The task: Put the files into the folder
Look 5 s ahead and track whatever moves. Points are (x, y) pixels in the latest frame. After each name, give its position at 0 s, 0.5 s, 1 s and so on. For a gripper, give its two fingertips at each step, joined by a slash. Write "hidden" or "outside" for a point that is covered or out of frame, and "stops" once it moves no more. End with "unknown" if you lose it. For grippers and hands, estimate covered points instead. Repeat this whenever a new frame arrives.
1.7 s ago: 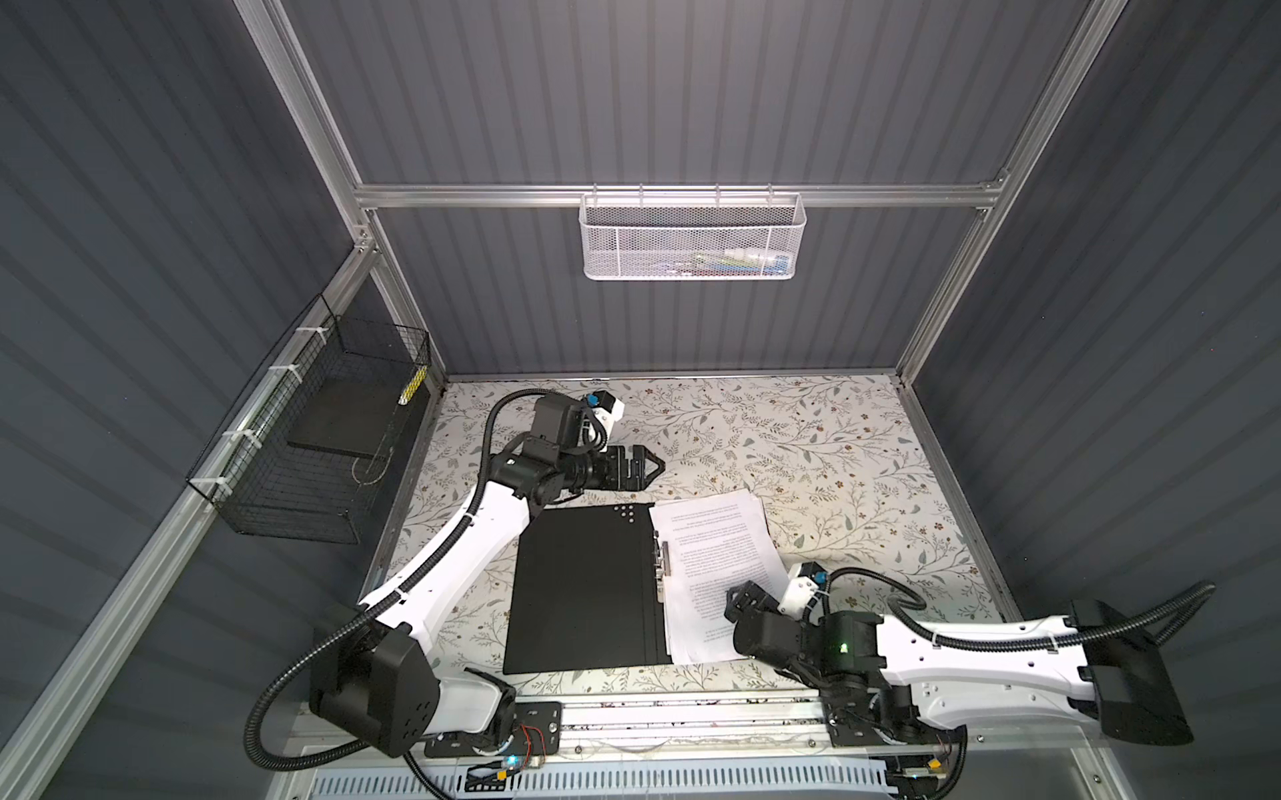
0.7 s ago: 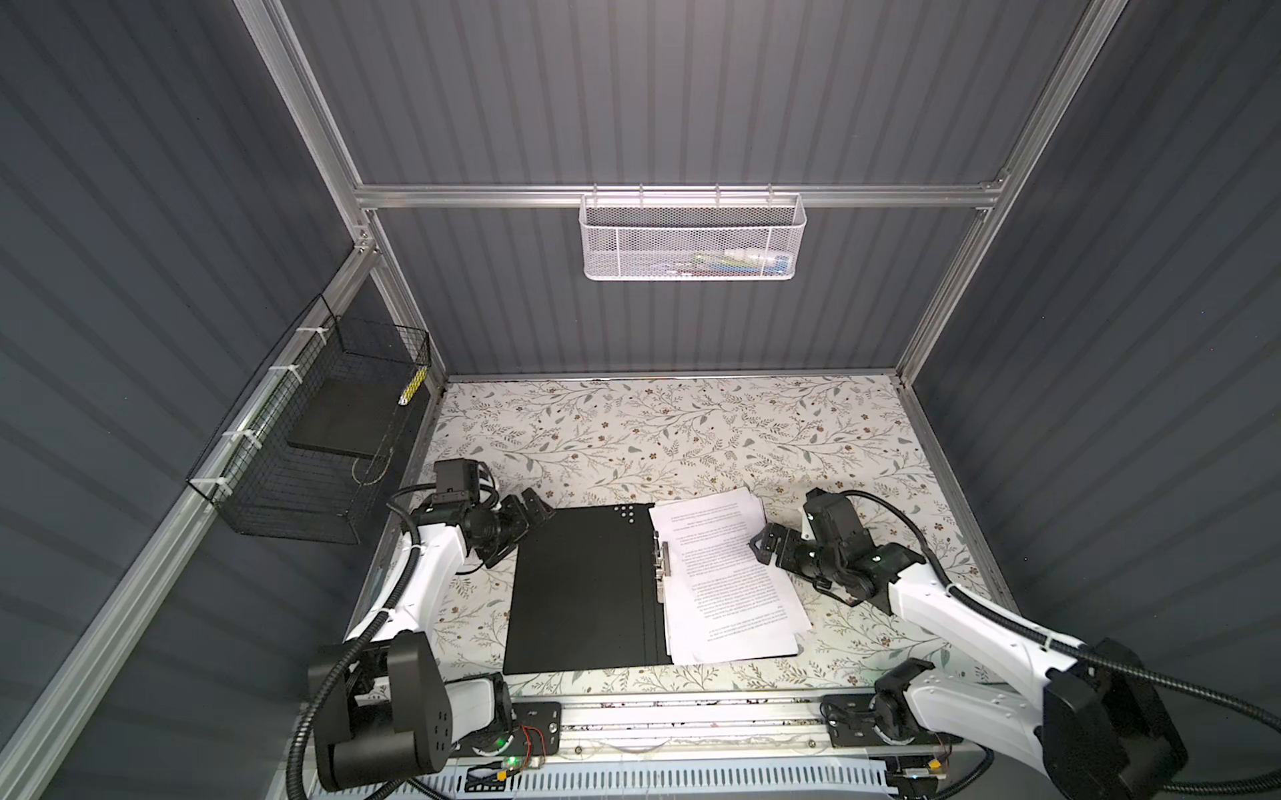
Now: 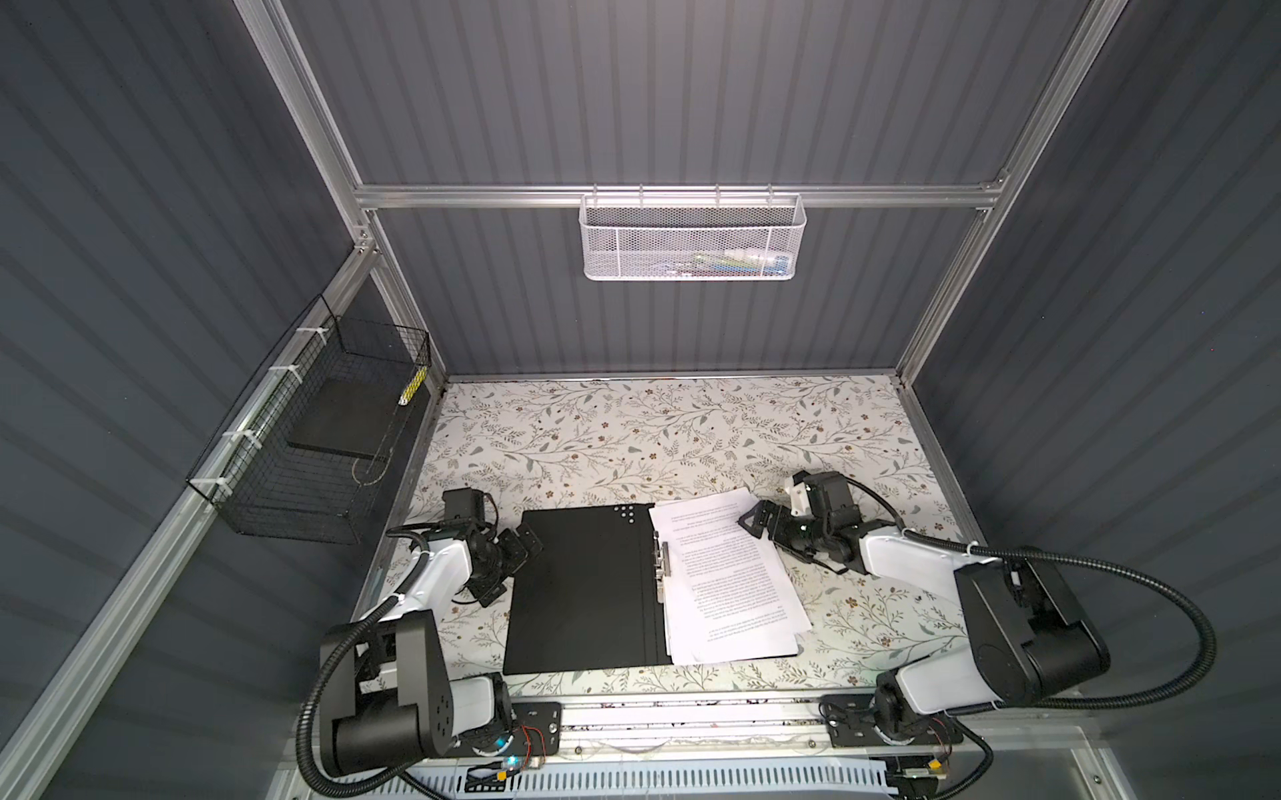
red folder with black lining: (653, 582) (660, 569) (667, 557) stops
stack of white printed papers: (725, 578) (732, 565) (740, 553) stops
robot's left gripper: (507, 587)/(544, 551) (538, 551)/(572, 520) (551, 512)/(593, 491) (601, 543)/(644, 533) stops
robot's right gripper: (740, 520)/(775, 539) (749, 486)/(781, 508) (776, 487)/(812, 512) (771, 528)/(808, 554) (765, 543)/(804, 569) (771, 547)/(813, 569) (757, 549)/(798, 570) (739, 494)/(783, 505) (699, 443)/(733, 449) (690, 457)/(724, 464) (688, 461)/(721, 468)

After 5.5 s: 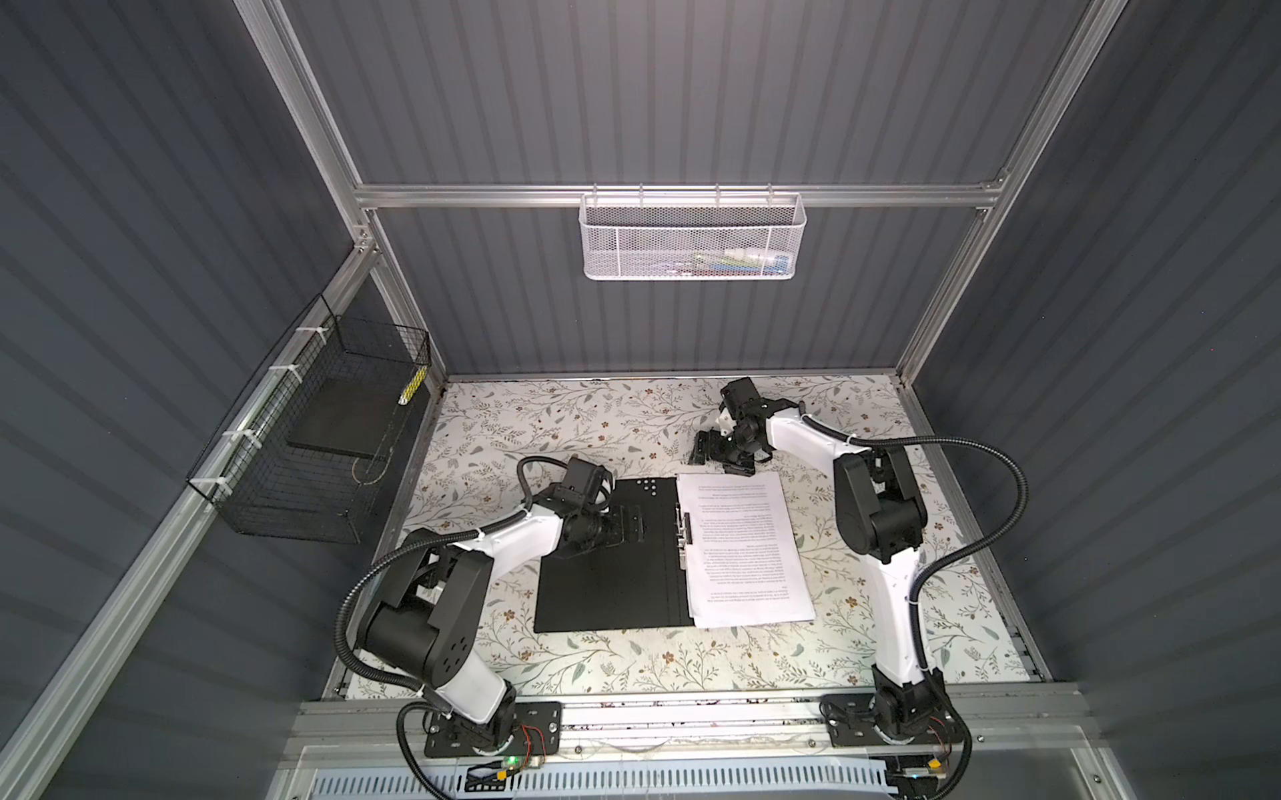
robot's right gripper: (689, 461)/(723, 470) (658, 472)/(692, 473) (646, 504)/(678, 505) (646, 502)/(677, 504) (649, 497)/(680, 499) (647, 502)/(677, 505) (644, 497)/(669, 504) (653, 516)/(677, 522) (678, 501)/(716, 511) (688, 524)/(704, 536) (677, 515)/(686, 524)

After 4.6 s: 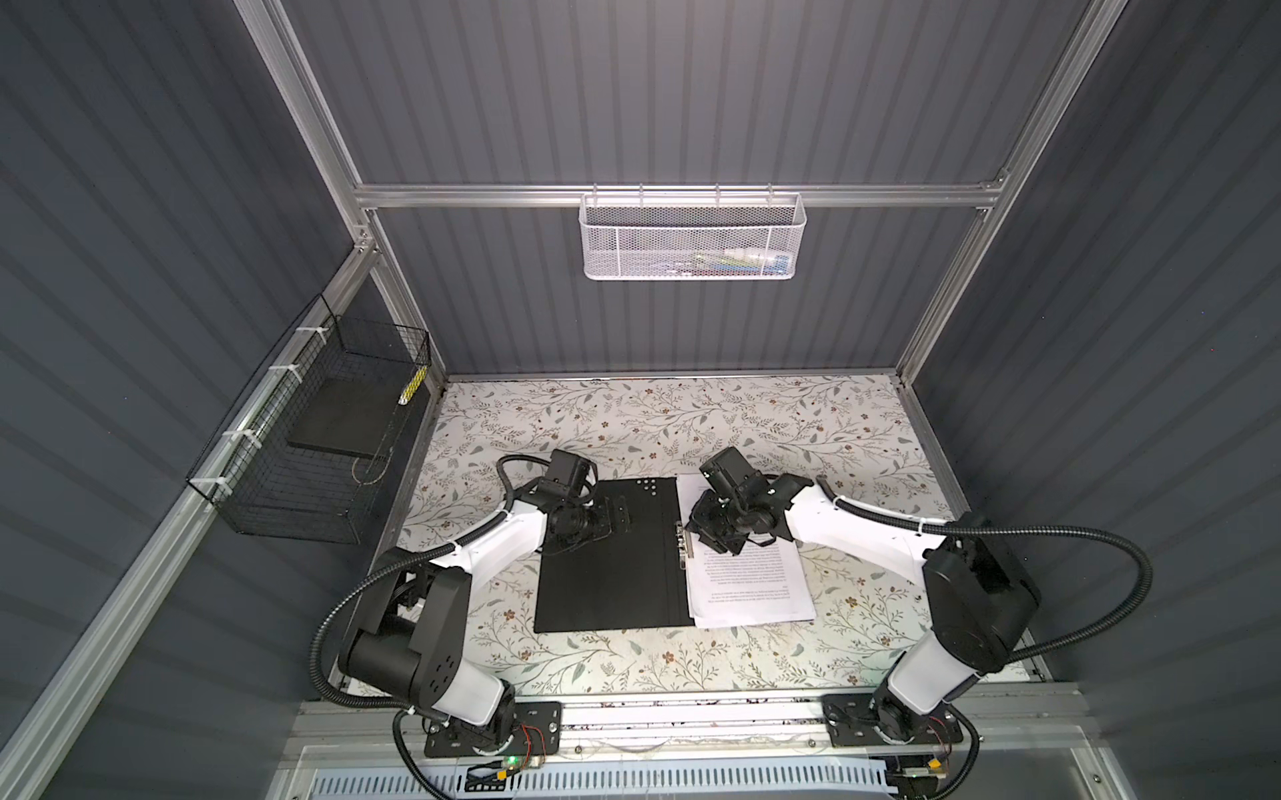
robot's left gripper: (591, 537)/(633, 523) (582, 550)/(625, 536) (582, 549)/(625, 535) (581, 549)/(624, 534) (577, 548)/(618, 527) (573, 548)/(614, 526) (566, 550)/(607, 527) (561, 550)/(602, 527) (561, 549)/(603, 526) (558, 525)/(600, 504) (526, 550)/(562, 521)
robot's right gripper: (686, 526)/(699, 537) (677, 520)/(684, 528) (675, 527)/(681, 533) (679, 533)/(681, 535) (685, 547)/(686, 549) (684, 559)/(685, 561) (683, 561)/(684, 562) (678, 558)/(678, 560) (667, 552)/(676, 560) (676, 515)/(705, 534) (760, 507)/(797, 528)

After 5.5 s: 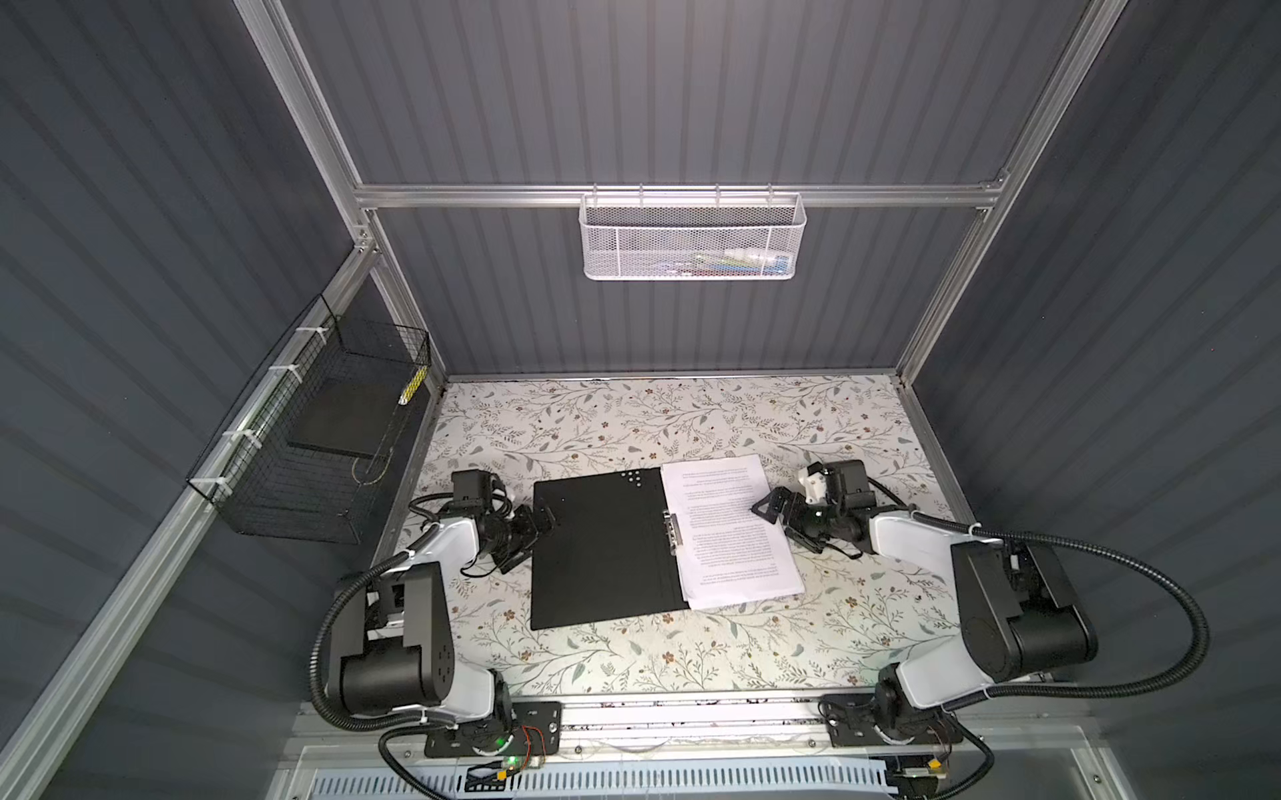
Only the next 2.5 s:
red folder with black lining: (660, 538) (663, 522) (691, 514) (707, 524) stops
robot's left gripper: (533, 552)/(567, 523) (540, 504)/(568, 477) (672, 485)/(708, 476) (648, 461)/(687, 450) (475, 509)/(526, 495) (478, 505)/(526, 494)
robot's right gripper: (753, 510)/(784, 532) (753, 504)/(783, 525) (739, 498)/(766, 524) (823, 453)/(850, 485) (857, 486)/(903, 508) (843, 476)/(890, 488)

